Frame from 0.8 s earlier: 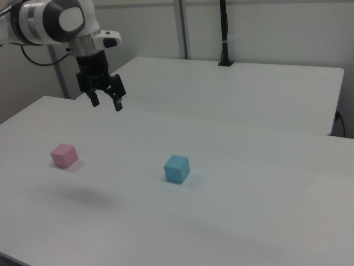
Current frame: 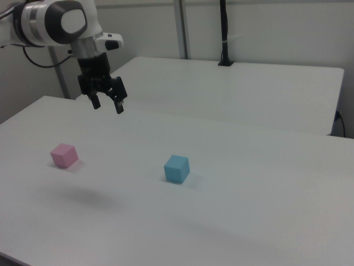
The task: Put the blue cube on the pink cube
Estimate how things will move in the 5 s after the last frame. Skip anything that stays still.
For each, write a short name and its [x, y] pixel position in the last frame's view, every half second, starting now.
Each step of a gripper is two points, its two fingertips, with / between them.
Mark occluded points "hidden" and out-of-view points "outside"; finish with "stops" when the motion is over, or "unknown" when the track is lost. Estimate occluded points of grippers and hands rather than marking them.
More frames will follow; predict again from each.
blue cube: [177, 169] [177, 169] [177, 169] [177, 169] [152, 156] [122, 139] [93, 135] [66, 142] [58, 144] stops
gripper: [121, 113]/[99, 109] [142, 122]/[118, 120] [169, 150]/[146, 146] [188, 167]/[166, 163] [183, 171]/[168, 167] [144, 143]/[131, 141] [89, 135]/[78, 133] [66, 142]/[55, 140] [64, 144]/[49, 141] [72, 123]/[54, 119] [101, 110]/[80, 108]

